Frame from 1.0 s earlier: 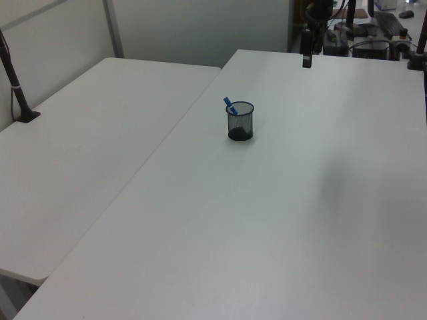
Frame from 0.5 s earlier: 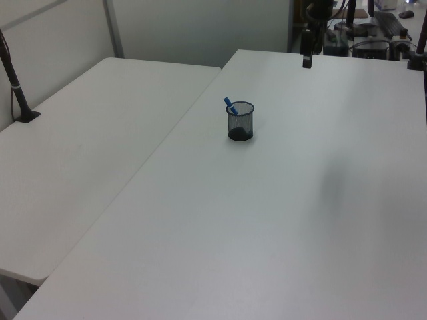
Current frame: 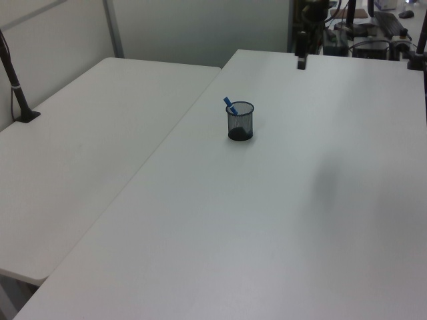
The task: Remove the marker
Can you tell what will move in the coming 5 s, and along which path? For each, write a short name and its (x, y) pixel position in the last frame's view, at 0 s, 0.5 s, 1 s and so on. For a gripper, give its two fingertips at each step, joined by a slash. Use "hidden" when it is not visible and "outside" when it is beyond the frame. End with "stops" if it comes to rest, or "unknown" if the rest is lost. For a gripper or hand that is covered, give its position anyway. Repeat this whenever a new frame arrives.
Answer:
blue and white marker: (237, 116) (237, 116) (237, 116) (237, 116) (237, 116) (236, 101) (237, 74) (248, 99) (253, 135) (251, 165) (252, 169)
gripper: (311, 54)/(302, 68) (270, 69)/(257, 81) (243, 77)/(229, 88) (236, 91)/(225, 101) (229, 100)/(224, 105) (227, 98)/(224, 101) (227, 47)/(224, 49) (235, 81)/(232, 83) (237, 121)/(234, 124) (237, 145)/(234, 150) (247, 103)/(234, 120)

